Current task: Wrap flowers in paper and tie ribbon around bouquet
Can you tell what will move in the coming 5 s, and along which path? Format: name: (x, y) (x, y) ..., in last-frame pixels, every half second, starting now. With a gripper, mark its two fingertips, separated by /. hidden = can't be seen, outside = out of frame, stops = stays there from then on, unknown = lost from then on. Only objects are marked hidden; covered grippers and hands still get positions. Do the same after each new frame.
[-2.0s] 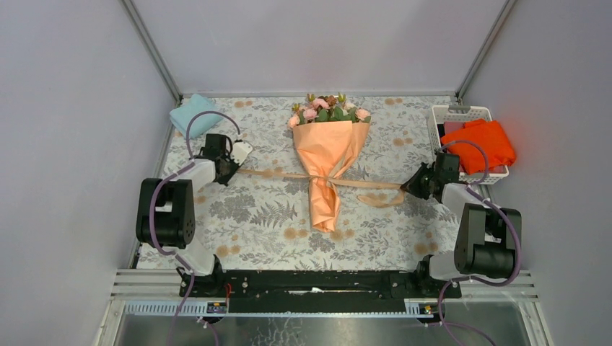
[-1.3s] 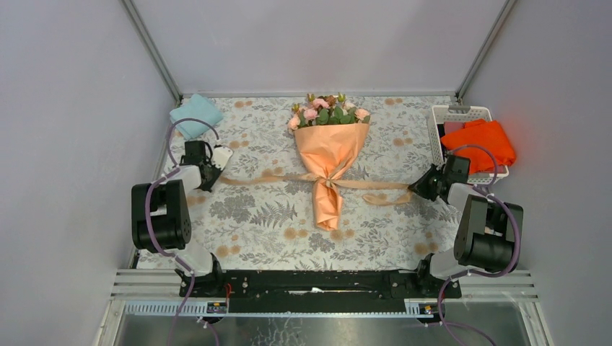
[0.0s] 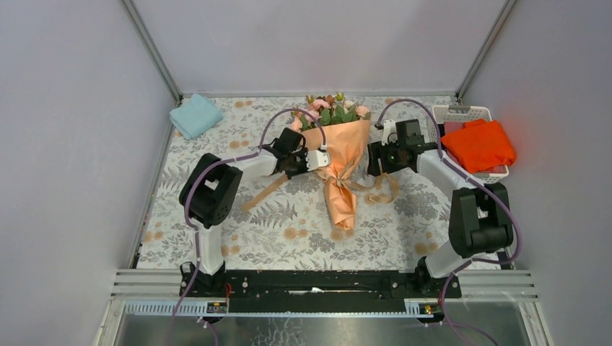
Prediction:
bouquet in peach paper: (335, 153) (329, 153) (323, 153) (319, 154) (315, 154) stops
tan satin ribbon: (335, 184) (326, 184) (317, 184) (312, 184) (308, 187) stops
robot's left gripper: (301, 171)/(301, 171) (286, 164)/(286, 164) (279, 174)/(279, 174) (266, 180)/(266, 180) (281, 187)/(281, 187) (295, 179)/(295, 179) (294, 181)/(294, 181) (287, 175)/(290, 184) (264, 173)/(270, 194) (287, 172)/(288, 191) (291, 175)/(291, 197)
robot's right gripper: (368, 172)/(383, 167) (349, 183)/(360, 170) (338, 191)/(338, 189) (344, 186)/(344, 186) (338, 188)/(342, 174) (297, 186)/(300, 171) (289, 179)/(292, 169) (290, 170)/(290, 170) (290, 174)/(290, 174) (291, 182)/(291, 182) (292, 179)/(292, 179)

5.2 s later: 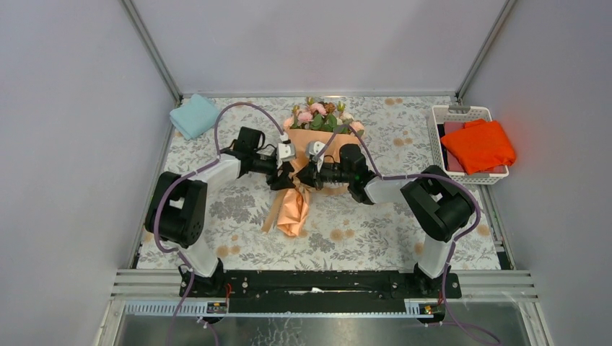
tan satin ribbon: (307, 189) (309, 189) (313, 192) (320, 194) (324, 195) (330, 194) (303, 182) (293, 185) (286, 193) stops
robot's left gripper: (294, 171)/(296, 185) (300, 182)/(301, 187) (304, 190)/(304, 190) (304, 186)/(304, 186) (302, 188)/(302, 188) (302, 189)/(302, 189) (302, 194)/(302, 194) (302, 195)/(302, 195) (302, 194)/(302, 194) (302, 194)/(302, 194) (296, 166)/(305, 187)
robot's right gripper: (291, 178)/(291, 178) (292, 177)/(292, 177) (297, 184)/(299, 177) (317, 186)/(327, 174) (384, 189)/(402, 197) (396, 189)/(396, 189) (305, 131)/(305, 131) (261, 147)/(268, 144) (303, 189)/(310, 173) (296, 193)/(300, 185) (299, 182)/(299, 182)

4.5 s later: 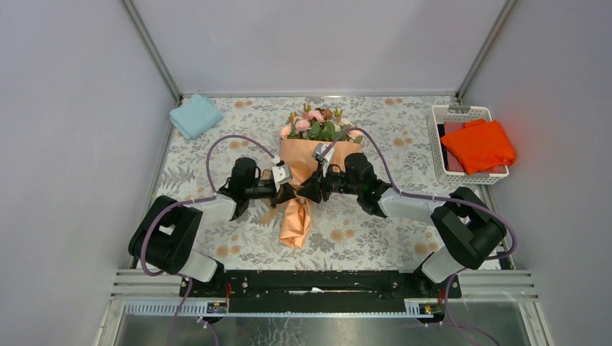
tan satin ribbon: (286, 193) (283, 193) (282, 193) (282, 193) (293, 199) (308, 207) (313, 210) stops
robot's left gripper: (302, 194)/(302, 194) (294, 163)/(303, 184) (243, 174)/(260, 183) (252, 190)/(252, 190) (298, 218)/(298, 218) (340, 237)/(340, 237) (320, 193)/(320, 212) (279, 187)/(283, 196) (285, 195)/(285, 196) (300, 195)/(299, 198) (299, 195)/(298, 198)
robot's right gripper: (297, 192)/(300, 186) (299, 181)/(299, 181) (301, 182)/(301, 182) (302, 182)/(302, 182) (296, 173)/(296, 173) (298, 173)/(298, 173) (291, 177)/(291, 177) (268, 188)/(274, 184) (289, 174)/(293, 171) (302, 188)/(307, 185) (302, 193)/(303, 192)

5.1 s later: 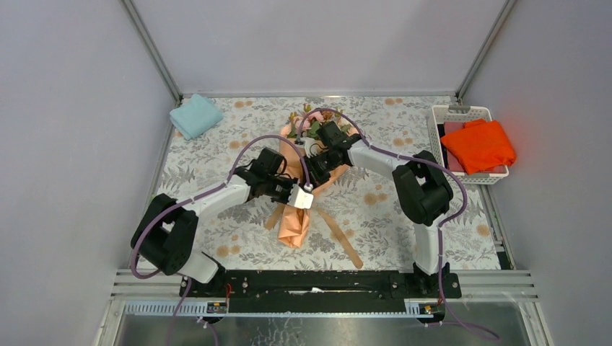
robot's left gripper: (299, 194)/(298, 198) (303, 196)/(301, 203) (298, 191)/(298, 191) (299, 189)/(299, 189) (299, 190)/(299, 190) (298, 190)/(298, 191) (296, 190)/(296, 193) (292, 184)/(292, 192) (293, 190)/(293, 194) (292, 189)/(293, 191) (291, 181)/(291, 185)
robot's right gripper: (302, 193)/(302, 193) (304, 187)/(304, 187) (303, 187)/(303, 187) (303, 172)/(307, 171) (304, 183)/(304, 183) (300, 192)/(301, 192) (297, 194)/(298, 193) (294, 194)/(295, 193) (293, 193)/(295, 192) (293, 191)/(293, 191) (295, 185)/(295, 185)

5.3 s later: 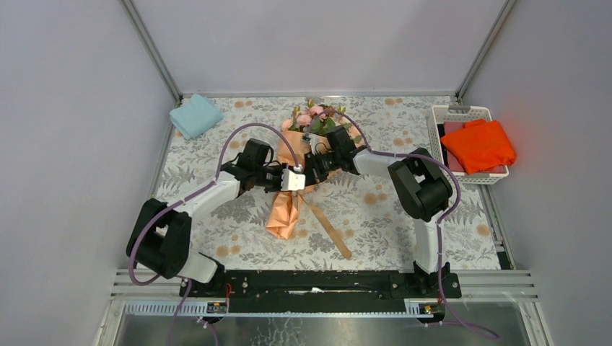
robot's left gripper: (292, 179)/(292, 187) (300, 176)/(299, 190) (301, 184)/(301, 184) (298, 189)/(298, 189) (294, 176)/(292, 193) (278, 183)/(280, 194) (272, 189)/(272, 189) (263, 191)/(263, 191) stops
robot's right gripper: (298, 186)/(298, 186) (303, 182)/(303, 182) (306, 181)/(306, 181) (308, 182)/(308, 182) (307, 182)/(307, 182) (307, 183)/(307, 183) (313, 186)/(313, 186) (337, 193)/(337, 193) (305, 186)/(307, 173) (298, 190)/(296, 179) (298, 187)/(298, 185)

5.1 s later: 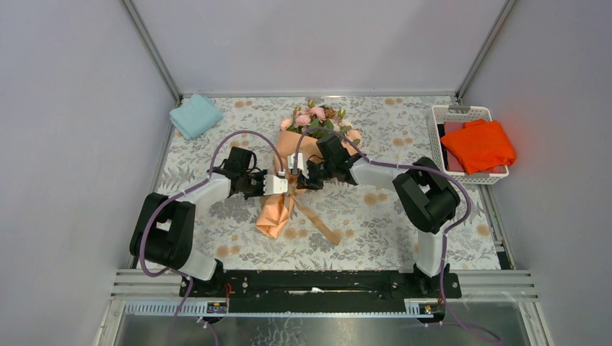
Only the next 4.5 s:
bouquet in peach paper: (308, 160) (310, 163) (312, 165) (311, 165) (311, 165) (312, 166) (315, 167) (317, 168) stops
robot's left gripper: (265, 189)/(265, 189) (265, 189)/(265, 189) (267, 185)/(267, 185) (267, 191)/(267, 191) (265, 193)/(265, 193) (262, 193)/(262, 193) (274, 209)/(274, 209) (284, 200)/(282, 218) (294, 181)/(295, 204) (300, 193)/(300, 193)
robot's right gripper: (297, 188)/(297, 185) (296, 186)/(296, 186) (308, 194)/(308, 194) (328, 194)/(328, 194) (332, 201)/(332, 201) (338, 200)/(338, 200) (342, 194)/(351, 193) (341, 185)/(349, 184) (319, 209)/(324, 207) (319, 213)/(324, 211)

